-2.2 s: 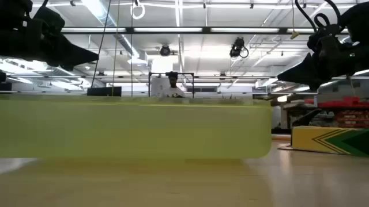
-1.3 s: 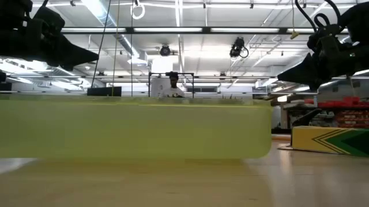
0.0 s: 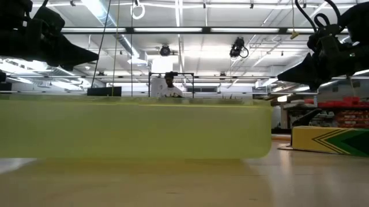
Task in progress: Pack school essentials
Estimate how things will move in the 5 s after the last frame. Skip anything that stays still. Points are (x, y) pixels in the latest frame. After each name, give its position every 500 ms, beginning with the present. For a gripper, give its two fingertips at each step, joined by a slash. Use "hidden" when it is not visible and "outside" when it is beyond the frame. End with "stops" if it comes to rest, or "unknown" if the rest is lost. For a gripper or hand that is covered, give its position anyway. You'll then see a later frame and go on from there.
orange pencil with eraser cap: (287, 138) (287, 138) (287, 138) (287, 138) (287, 138) (287, 138) (287, 138) (287, 138) (284, 135) (269, 123) (237, 101)
robot's right gripper: (278, 80)/(278, 80) (274, 62)/(274, 62) (271, 85)/(272, 85) (277, 117)/(277, 117) (273, 121)/(273, 124) (253, 128)/(254, 128) (253, 139)/(253, 137) (257, 142)/(256, 141) (256, 141)/(256, 141) (241, 125)/(241, 125) (221, 105)/(221, 105)

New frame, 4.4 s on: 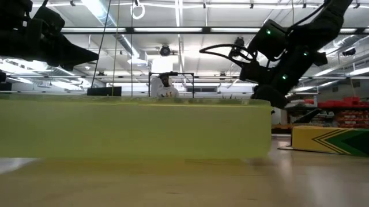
translucent yellow-green pencil case: (127, 128) (127, 128) (127, 128) (127, 128) (127, 128) (130, 128) (134, 128) (138, 128) (142, 128) (146, 129) (148, 129)
orange pencil with eraser cap: (273, 126) (241, 104) (209, 82) (160, 66) (138, 72) hidden hidden hidden hidden hidden hidden
robot's right gripper: (242, 127)/(242, 127) (225, 108)/(225, 108) (179, 76)/(180, 77) (111, 54)/(113, 56) (88, 59)/(91, 61) (83, 86)/(85, 88) (92, 95)/(95, 96) (109, 120)/(111, 121) (108, 121)/(111, 121) (107, 95)/(113, 99) (134, 75)/(137, 79)

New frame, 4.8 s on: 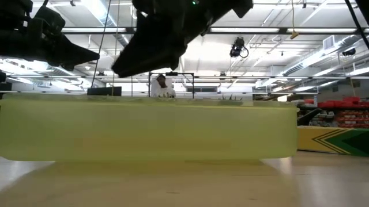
robot's right gripper: (117, 72)/(122, 76) (174, 76)/(174, 79) (244, 105)/(242, 106) (260, 110)/(258, 112) (271, 124)/(270, 124) (282, 137)/(280, 135) (285, 141)/(284, 140) (286, 143)/(285, 142) (268, 126)/(268, 125) (251, 101)/(251, 102) (219, 97)/(219, 97)

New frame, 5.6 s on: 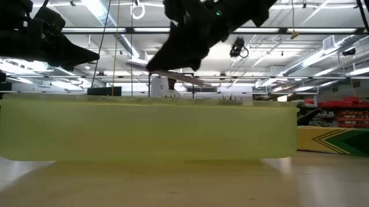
pale pink pen: (168, 74) (148, 65) (167, 93) hidden hidden hidden hidden hidden hidden hidden hidden
robot's right gripper: (149, 69)/(150, 71) (125, 60)/(127, 62) (146, 88)/(147, 90) (150, 105)/(150, 105) (147, 118)/(147, 118) (142, 110)/(143, 111) (135, 98)/(136, 101) (127, 79)/(129, 83) (158, 65)/(159, 69) (204, 62)/(204, 65) (239, 71)/(238, 77)

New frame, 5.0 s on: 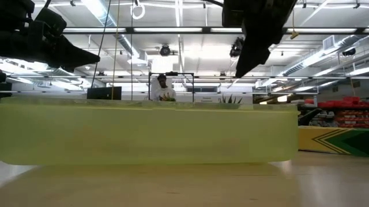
robot's right gripper: (239, 71)/(238, 77) (262, 76)/(261, 86) (286, 82)/(283, 94) (328, 84)/(314, 96) (321, 108)/(318, 116) (308, 134)/(310, 132) (302, 134)/(308, 131) (313, 148)/(318, 143) (315, 148)/(319, 144) (318, 149)/(319, 144) (317, 145)/(316, 142)

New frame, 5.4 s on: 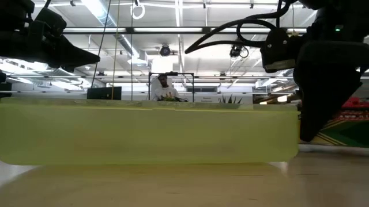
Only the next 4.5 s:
translucent yellow-green pencil case: (146, 132) (146, 132) (122, 136) (121, 133) (120, 130) stops
yellow and green crayon box: (331, 133) (315, 115) (265, 90) (247, 78) (229, 66) (209, 52) (186, 40) (159, 40) (144, 40) (112, 49)
robot's right gripper: (303, 139)/(305, 137) (279, 121)/(282, 124) (238, 93)/(246, 101) (221, 81)/(232, 95) (200, 58)/(213, 80) (183, 42)/(197, 66) (164, 21)/(178, 50) (136, 23)/(150, 52) (117, 15)/(133, 47) (82, 28)/(106, 57)

